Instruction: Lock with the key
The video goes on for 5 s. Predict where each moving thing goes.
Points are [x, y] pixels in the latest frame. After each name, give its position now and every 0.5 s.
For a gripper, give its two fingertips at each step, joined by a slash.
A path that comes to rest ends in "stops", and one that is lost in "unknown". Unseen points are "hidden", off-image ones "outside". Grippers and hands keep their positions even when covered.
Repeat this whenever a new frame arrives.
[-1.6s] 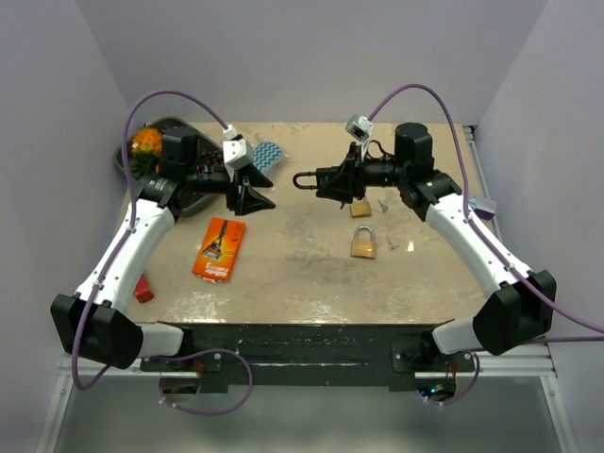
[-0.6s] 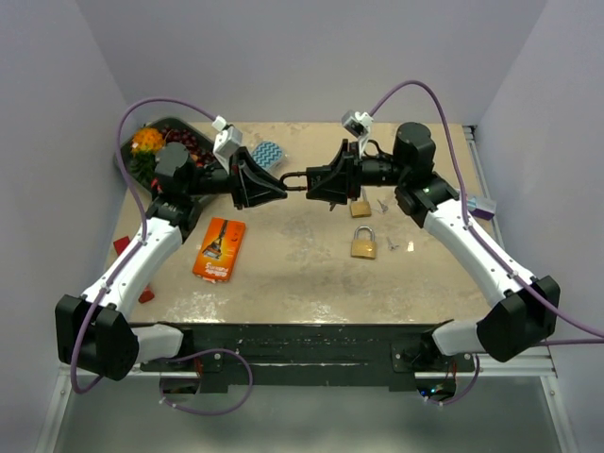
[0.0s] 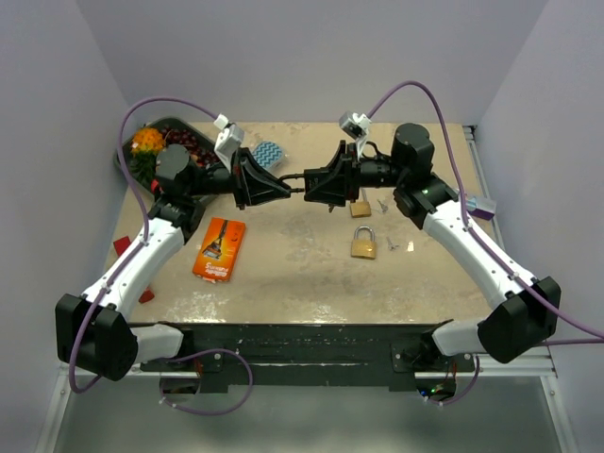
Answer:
black padlock: [303, 183] [304, 182] [306, 181] [307, 178] [308, 173] [309, 182] [312, 194] [309, 190] [303, 184] stops
bunch of black-headed keys: [332, 194] [334, 193] [335, 192] [336, 188] [338, 186] [340, 194] [342, 210] [335, 214] [326, 207] [324, 202] [321, 205]
robot's left gripper: [291, 190]/[291, 191] [297, 194]/[296, 195] [301, 192]/[301, 193] [303, 187]/[303, 188] [306, 181]/[306, 182] [306, 186]/[306, 187] [305, 197]/[305, 198] [308, 186]/[308, 189] [306, 180]/[306, 182] [295, 173]/[295, 175] [296, 174]/[296, 176]
robot's right gripper: [304, 195]/[305, 187] [305, 199]/[305, 189] [303, 200]/[303, 190] [301, 195]/[301, 185] [300, 189]/[301, 179] [305, 195]/[307, 185] [310, 213]/[312, 204] [307, 212]/[309, 204] [303, 212]/[306, 196] [322, 200]/[328, 187] [319, 198]/[322, 187]

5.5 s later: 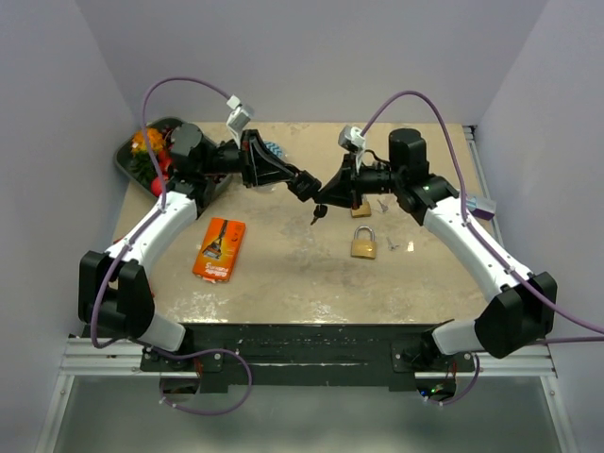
black padlock: [299, 182] [298, 175] [277, 154] [279, 173] [288, 226] [288, 250] [294, 265] [301, 258] stops
bunch of black-headed keys: [319, 208] [322, 203] [331, 218] [332, 219] [329, 233] [327, 245] [327, 256] stops
robot's left gripper: [294, 171]/[294, 173] [293, 163]/[292, 164] [266, 138]/[266, 140] [274, 158]/[274, 159] [288, 218]/[289, 219] [289, 242]/[289, 243] [295, 259]/[295, 260] [301, 250]/[302, 251] [302, 238]/[303, 244] [297, 219]/[303, 238] [233, 147]/[252, 163]
robot's right gripper: [316, 198]/[316, 197] [320, 195]/[321, 195] [331, 218]/[331, 217] [330, 212]/[330, 212] [327, 228]/[328, 228] [324, 234]/[325, 234] [324, 247]/[324, 247] [323, 246]/[323, 246] [321, 245]/[322, 245] [315, 236]/[325, 238] [344, 175]/[363, 171]

